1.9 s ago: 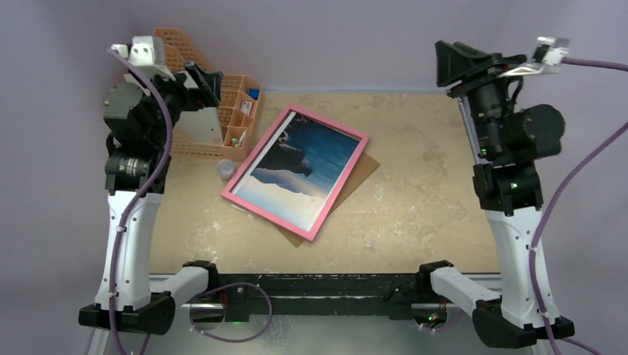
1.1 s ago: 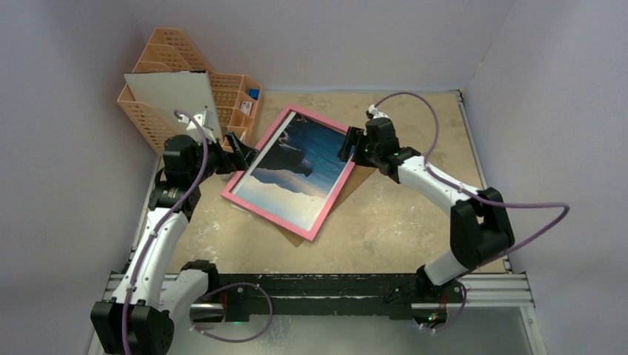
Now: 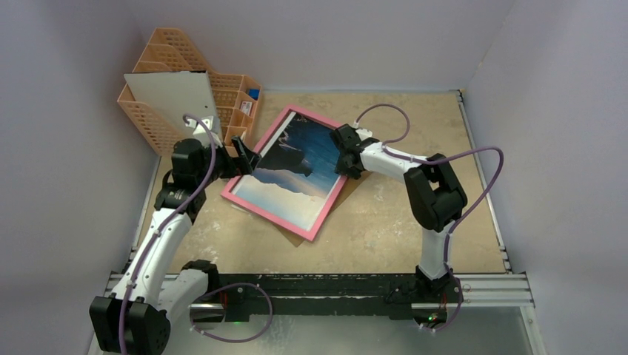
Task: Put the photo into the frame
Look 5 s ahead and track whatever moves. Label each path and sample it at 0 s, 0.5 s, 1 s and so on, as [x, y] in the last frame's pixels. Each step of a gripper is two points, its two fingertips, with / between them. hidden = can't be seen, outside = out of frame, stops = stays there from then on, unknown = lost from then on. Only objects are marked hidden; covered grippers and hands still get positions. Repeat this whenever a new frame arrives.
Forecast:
pink wooden picture frame: [297, 170] [295, 175] [310, 173] [308, 171] [309, 172] [311, 172] [315, 169] [330, 157] [329, 138] [333, 135] [339, 131]
robot's left gripper: [235, 158]/[260, 156] [237, 164]/[262, 160] [244, 168]/[267, 165] [275, 170]/[297, 171] [336, 182]/[357, 188] [347, 194]/[360, 198] [351, 193]/[356, 195] [361, 168]/[367, 170] [353, 144]/[359, 145] [353, 138]/[359, 138] [351, 130]/[357, 130]
robot's right gripper: [342, 173]/[349, 175] [343, 166]/[348, 168] [357, 164]/[362, 166] [363, 144]/[363, 144] [362, 159]/[374, 167] [391, 181]/[401, 190] [381, 175]/[394, 185] [374, 142]/[388, 157] [370, 133]/[379, 147] [364, 119]/[366, 130] [355, 112]/[353, 117]

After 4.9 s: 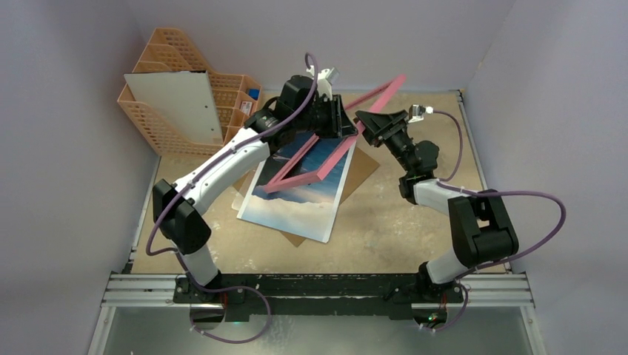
pink wooden picture frame: [337, 133] [353, 116] [372, 107] [397, 113] [410, 143] [415, 162] [420, 167] [423, 175] stops
robot's left gripper: [351, 131]/[357, 130] [347, 122]/[353, 123] [305, 104]/[329, 109] [279, 130]/[305, 134] [275, 149]/[301, 153] [272, 153]/[299, 157] [275, 157]/[301, 160] [273, 160]/[300, 163] [260, 175]/[288, 175] [257, 189]/[284, 188] [267, 197]/[292, 194]
robot's right gripper: [357, 112]/[355, 118] [353, 104]/[352, 106] [356, 92]/[358, 94] [381, 102]/[385, 105] [381, 130]/[386, 132] [372, 144]/[376, 146] [377, 159]/[381, 160] [379, 160]/[389, 164] [370, 143]/[384, 148] [342, 163]/[356, 169] [343, 169]/[354, 174]

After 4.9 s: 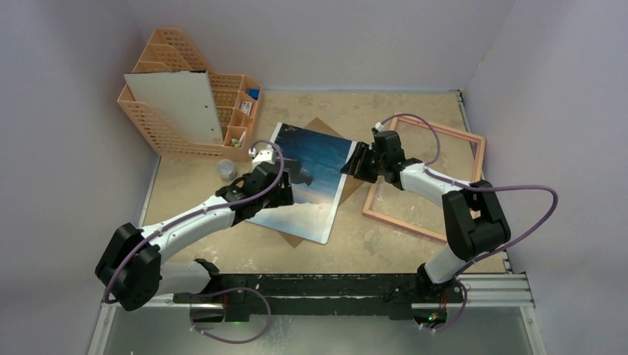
seascape photo: [299, 181] [299, 181] [299, 181] [299, 181] [299, 181] [300, 180] [301, 177] [306, 174] [308, 172] stops
robot's left gripper: [266, 197]/[291, 194] [263, 193]/[288, 188] [233, 189]/[257, 178] [222, 204]/[242, 190] [226, 198]/[242, 183] [237, 196]/[251, 184] [242, 201]/[255, 189] [245, 207]/[258, 193] [250, 206]/[266, 192] [249, 216]/[265, 200] [250, 217]/[265, 202]
robot's right gripper: [343, 170]/[354, 175] [339, 164]/[351, 168] [325, 176]/[336, 179] [319, 174]/[330, 177] [325, 179]/[337, 182] [329, 177]/[343, 178] [331, 168]/[344, 170] [333, 160]/[346, 161] [334, 159]/[348, 160] [340, 151]/[347, 151] [337, 144]/[350, 144]

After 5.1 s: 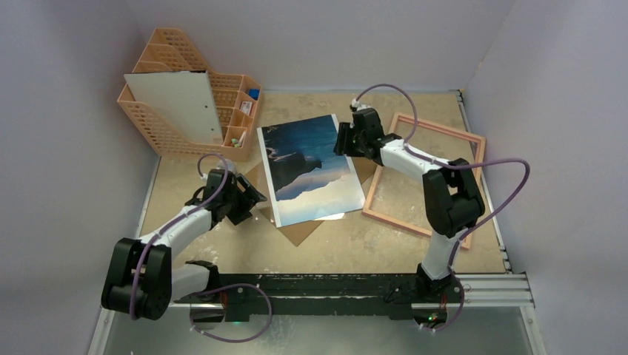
robot's left gripper: [251, 217]/[265, 202] [261, 219]/[274, 205] [266, 223]/[279, 209] [265, 222]/[275, 212] [261, 222]/[273, 212] [267, 219]/[275, 211] [261, 218]/[268, 213] stops
robot's right gripper: [334, 151]/[347, 151] [327, 176]/[338, 176] [327, 168]/[338, 167] [326, 166]/[338, 165] [326, 165]/[337, 165] [327, 164]/[338, 163] [328, 164]/[338, 163] [337, 159]/[349, 159] [347, 156]/[362, 157] [338, 159]/[350, 159] [335, 160]/[346, 161]

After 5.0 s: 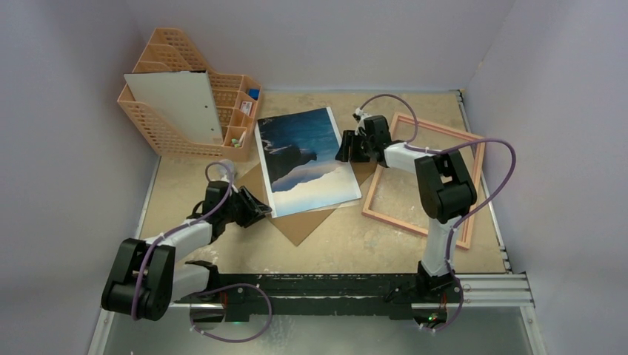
seascape photo: [305, 161] [303, 162] [292, 163] [292, 163] [294, 163] [295, 163] [295, 161] [295, 159] [293, 154] [291, 141] [297, 126]
robot's left gripper: [263, 216]/[269, 210] [261, 218]/[266, 212] [256, 225]/[262, 219] [228, 216]/[245, 202] [234, 201]/[246, 191] [246, 202]/[255, 193] [253, 195]/[259, 187] [256, 192]/[259, 187] [254, 182]/[255, 181] [253, 151]/[254, 150] [260, 124]/[260, 123]
robot's right gripper: [335, 160]/[346, 160] [334, 163]/[345, 163] [326, 170]/[335, 171] [330, 175]/[342, 176] [330, 176]/[342, 177] [328, 177]/[339, 178] [328, 177]/[338, 178] [328, 177]/[338, 178] [333, 181]/[344, 182] [338, 169]/[354, 170] [341, 175]/[347, 184]

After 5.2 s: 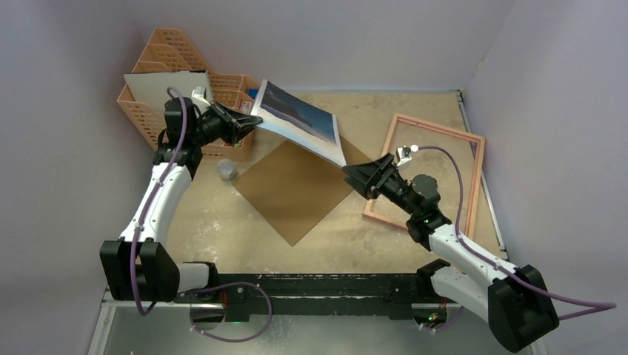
robot's right gripper: [343, 167]/[345, 177] [347, 164]/[345, 170] [347, 164]/[346, 168] [351, 161]/[348, 168] [350, 164]/[349, 166] [350, 162]/[350, 162] [344, 163]/[343, 167] [344, 161]/[342, 164] [351, 157]/[348, 170] [350, 162]/[350, 174] [335, 150]/[334, 162]

